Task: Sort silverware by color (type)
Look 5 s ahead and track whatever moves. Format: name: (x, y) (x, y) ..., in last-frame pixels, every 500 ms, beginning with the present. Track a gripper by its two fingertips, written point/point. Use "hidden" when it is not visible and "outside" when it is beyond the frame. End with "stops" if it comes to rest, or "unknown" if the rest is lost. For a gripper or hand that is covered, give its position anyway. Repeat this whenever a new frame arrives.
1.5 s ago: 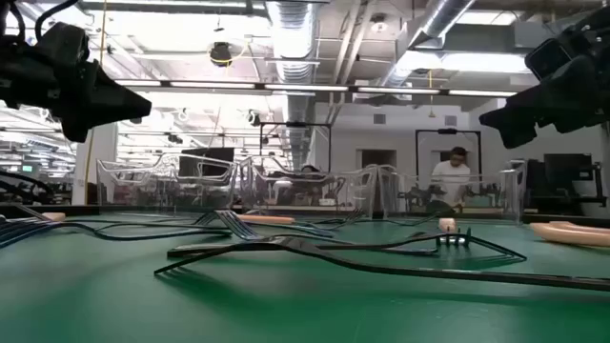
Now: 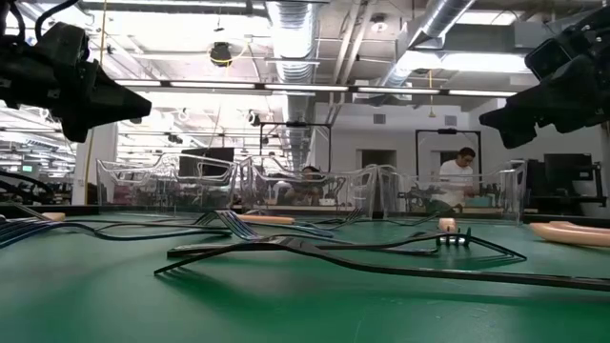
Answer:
robot's left gripper: (149, 112)/(150, 107) (149, 112)/(150, 107) (149, 112)/(150, 107) (149, 112)/(150, 107) (149, 112)/(150, 108) (150, 110)/(151, 106) (149, 110)/(151, 105) (151, 99)/(152, 91) (153, 29)/(152, 19) (146, 11)/(146, 2) (145, 17)/(145, 10)
robot's right gripper: (508, 108)/(483, 125) (508, 108)/(483, 125) (508, 108)/(483, 125) (508, 108)/(483, 125) (508, 108)/(483, 125) (507, 108)/(483, 125) (496, 108)/(478, 129) (469, 60)/(460, 89) (461, 52)/(463, 74) (452, 68)/(458, 83) (416, 84)/(413, 91)

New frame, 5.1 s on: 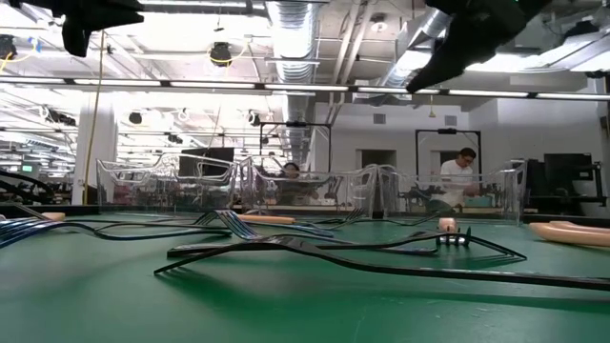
peach-handled fork: (451, 231) (455, 231) (460, 231) (464, 231) (452, 194) (440, 157) (435, 135) (452, 173) (456, 205) (457, 215) (457, 215)
robot's right gripper: (412, 85)/(406, 91) (436, 160)/(411, 155) (474, 226)/(433, 218) (485, 252)/(463, 249) (464, 235)/(454, 234) (408, 144)/(405, 144) (436, 141)/(437, 140) (449, 182)/(450, 181) (455, 217)/(455, 216) (454, 222)/(454, 221) (454, 223)/(455, 221)

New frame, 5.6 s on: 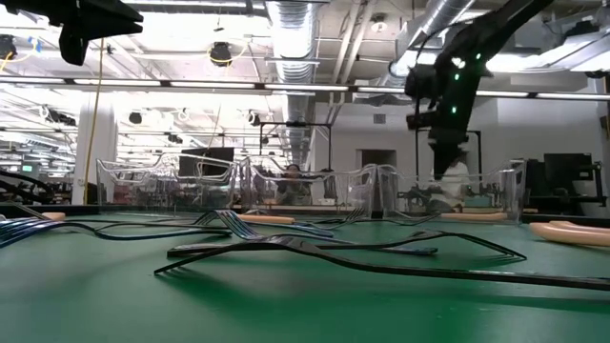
robot's right gripper: (433, 179)/(435, 177) (385, 126)/(387, 131) (371, 169)/(370, 171) (384, 216)/(381, 214) (379, 219)/(378, 217) (375, 217)/(374, 215) (375, 211)/(373, 205) (376, 222)/(374, 214) (387, 223)/(381, 217) (375, 209)/(378, 209) (384, 233)/(387, 231)

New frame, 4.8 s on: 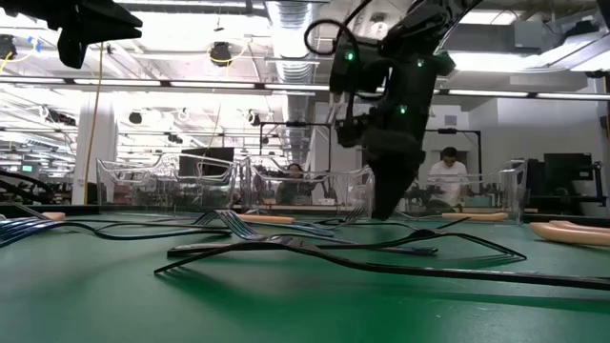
black fork: (396, 224) (396, 224) (396, 224) (416, 217) (396, 180) (324, 131) (319, 155) (322, 175) (316, 164) (310, 152) (309, 163)
black fork: (326, 222) (326, 222) (326, 222) (331, 221) (339, 221) stops
robot's right gripper: (380, 222)/(384, 221) (387, 234)/(390, 233) (390, 232)/(391, 232) (416, 219)/(416, 219) (389, 177)/(389, 178) (319, 130)/(319, 130) (315, 157)/(315, 156) (323, 178)/(322, 177) (320, 175)/(319, 174) (314, 162)/(314, 161) (310, 167)/(309, 167)

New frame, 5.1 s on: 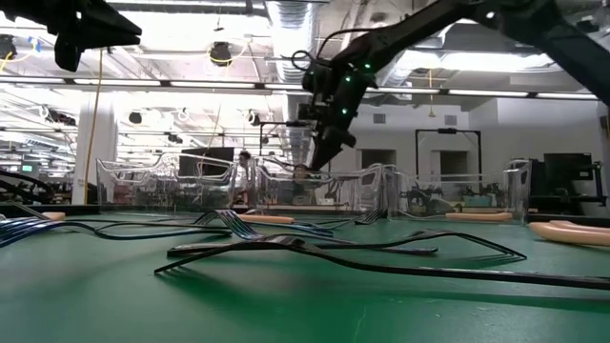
black fork: (311, 171) (315, 191) (319, 201) (319, 208) (318, 211) stops
robot's right gripper: (309, 172)/(309, 171) (313, 194)/(312, 193) (319, 203)/(319, 203) (318, 212)/(318, 212) (319, 211)/(317, 210) (309, 164)/(306, 163) (268, 117)/(272, 123) (242, 109)/(249, 116) (267, 166)/(276, 170) (267, 182)/(276, 186) (245, 199)/(256, 204)

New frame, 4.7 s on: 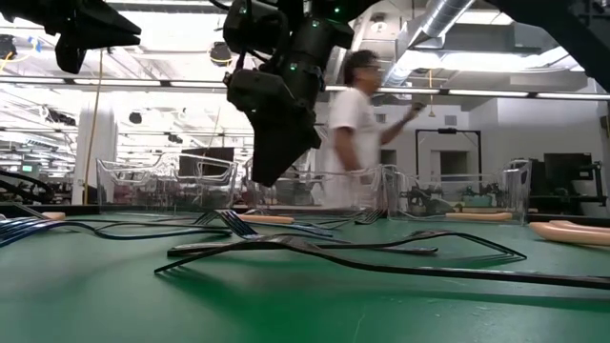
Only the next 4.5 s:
iridescent blue fork: (264, 226) (264, 226) (264, 226) (264, 226) (265, 226) (271, 223) (268, 215) (250, 183) (229, 145) (207, 107)
robot's right gripper: (256, 179)/(266, 184) (245, 199)/(256, 205) (237, 198)/(248, 203) (235, 197)/(246, 202) (236, 222)/(248, 225) (242, 224)/(247, 225) (246, 217)/(246, 217) (218, 146)/(218, 146) (192, 81)/(192, 81) (198, 84)/(199, 84)

